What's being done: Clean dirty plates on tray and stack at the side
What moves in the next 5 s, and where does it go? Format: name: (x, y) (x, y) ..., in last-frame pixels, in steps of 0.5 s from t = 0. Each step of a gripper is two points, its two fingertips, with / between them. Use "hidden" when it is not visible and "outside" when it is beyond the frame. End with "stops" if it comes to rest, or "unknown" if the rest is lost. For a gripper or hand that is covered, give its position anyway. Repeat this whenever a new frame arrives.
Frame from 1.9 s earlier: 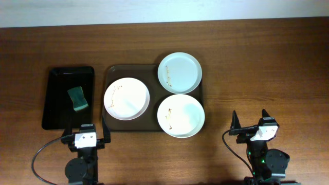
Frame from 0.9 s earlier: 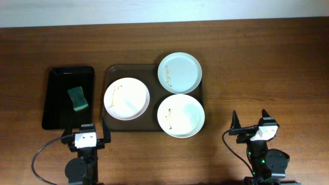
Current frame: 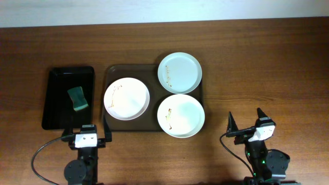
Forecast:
robot's left gripper: (73, 117)/(102, 115) (70, 113)/(101, 111) (57, 87)/(91, 86) (65, 63)/(95, 61) (68, 82)/(95, 72) (52, 96)/(76, 82) (60, 96)/(78, 86) (74, 100)/(83, 95) (79, 99)/(79, 99) (64, 91)/(81, 83) (65, 90)/(81, 83)
robot's right gripper: (230, 113)/(257, 109) (229, 112)/(257, 104) (235, 92)/(265, 82) (227, 69)/(251, 66) (210, 69)/(230, 72) (157, 76)/(173, 77) (144, 86)/(160, 85) stops

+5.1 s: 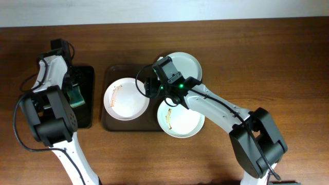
green sponge: (75, 96) (75, 96) (75, 96) (75, 96) (75, 96) (76, 96) (76, 96) (78, 98) (68, 84) (68, 73) (78, 71)
robot's left gripper: (67, 91)/(81, 85) (74, 89)/(74, 89) (57, 93)/(81, 85) (67, 103)/(87, 94) (82, 99)/(82, 99) (67, 98)/(88, 88) (74, 97)/(82, 91) (79, 97)/(79, 97) (68, 81)/(68, 81) (70, 71)/(70, 71) (82, 68)/(82, 68)
robot's right gripper: (145, 86)/(161, 85) (145, 86)/(161, 85) (145, 86)/(161, 85) (145, 86)/(162, 86) (146, 86)/(162, 86) (146, 87)/(162, 86) (146, 87)/(162, 86) (146, 87)/(162, 86) (148, 91)/(163, 90) (143, 94)/(154, 94) (145, 95)/(150, 96)

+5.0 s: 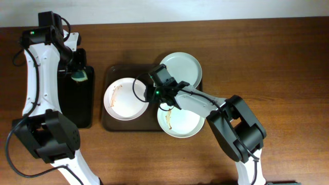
green sponge: (78, 71) (75, 73) (89, 78) (111, 85) (122, 91) (126, 93) (125, 91) (124, 91) (123, 92) (120, 95) (117, 98)
pale pink plate: (126, 99) (126, 98) (128, 99) (133, 100) (133, 97) (132, 96) (132, 98) (133, 98) (132, 98) (131, 99) (130, 100)
robot's left gripper: (82, 68)/(82, 68) (79, 70)/(79, 70) (90, 70)/(90, 70) (114, 81)/(114, 81) (129, 92)/(129, 92) (127, 91)/(127, 91) (127, 89)/(127, 89) (127, 89)/(127, 89) (127, 89)/(127, 89) (127, 89)/(127, 89) (118, 97)/(118, 97)
robot's right gripper: (145, 95)/(150, 96) (147, 96)/(147, 96) (148, 98)/(148, 98) (154, 95)/(155, 95) (155, 93)/(156, 93) (150, 94)/(150, 94) (143, 98)/(150, 98) (147, 89)/(155, 91) (146, 99)/(155, 99) (151, 99)/(151, 99) (151, 98)/(151, 99)

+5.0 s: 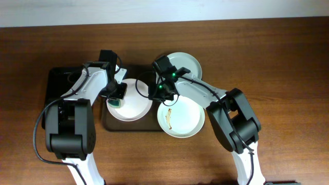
green sponge: (117, 98) (122, 85) (134, 88) (127, 78) (122, 84) (126, 88) (126, 91) (123, 89) (124, 89) (119, 97) (119, 95)
robot's left gripper: (118, 97)/(118, 97) (124, 82)/(124, 82) (137, 87)/(137, 87) (127, 75)/(127, 75) (122, 82)/(122, 82) (128, 89)/(128, 89) (130, 88)/(130, 88) (124, 93)/(124, 93) (129, 86)/(129, 86) (120, 100)/(120, 100) (122, 94)/(122, 94)

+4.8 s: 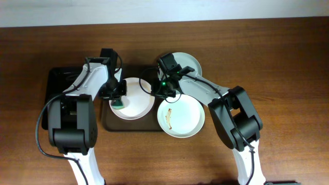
green sponge: (117, 98) (122, 88) (128, 77) (139, 78) (133, 81) (127, 84) (128, 85) (129, 87) (126, 93) (123, 97) (124, 86)
pale pink plate: (132, 99) (133, 92) (136, 84) (136, 86) (134, 89) (131, 93) (131, 94) (131, 95) (131, 96) (131, 97) (134, 98)
robot's left gripper: (120, 100)/(120, 100) (122, 89)/(122, 89) (126, 73)/(126, 73) (141, 75)/(141, 75) (125, 90)/(125, 90) (129, 85)/(129, 85) (117, 91)/(117, 91) (131, 95)/(131, 95) (122, 87)/(122, 87) (127, 98)/(127, 98) (128, 91)/(128, 91)

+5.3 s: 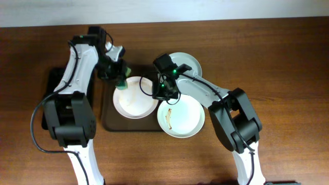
green sponge: (123, 79) (107, 62) (102, 62) stops
pale pink plate: (136, 98) (145, 86) (145, 78) (145, 70) (145, 68) (148, 71) (184, 63) (224, 70) (237, 83) (236, 88) (236, 88)
robot's left gripper: (125, 79)/(125, 79) (108, 61)/(108, 61) (104, 61)/(104, 61) stops
robot's right gripper: (156, 98)/(157, 98) (166, 80)/(166, 80) (165, 71)/(165, 71) (157, 65)/(157, 65) (158, 64)/(158, 64) (161, 70)/(161, 70) (195, 65)/(195, 65) (260, 74)/(260, 74) (256, 95)/(257, 95) (253, 98)/(265, 104) (219, 89)/(230, 92)

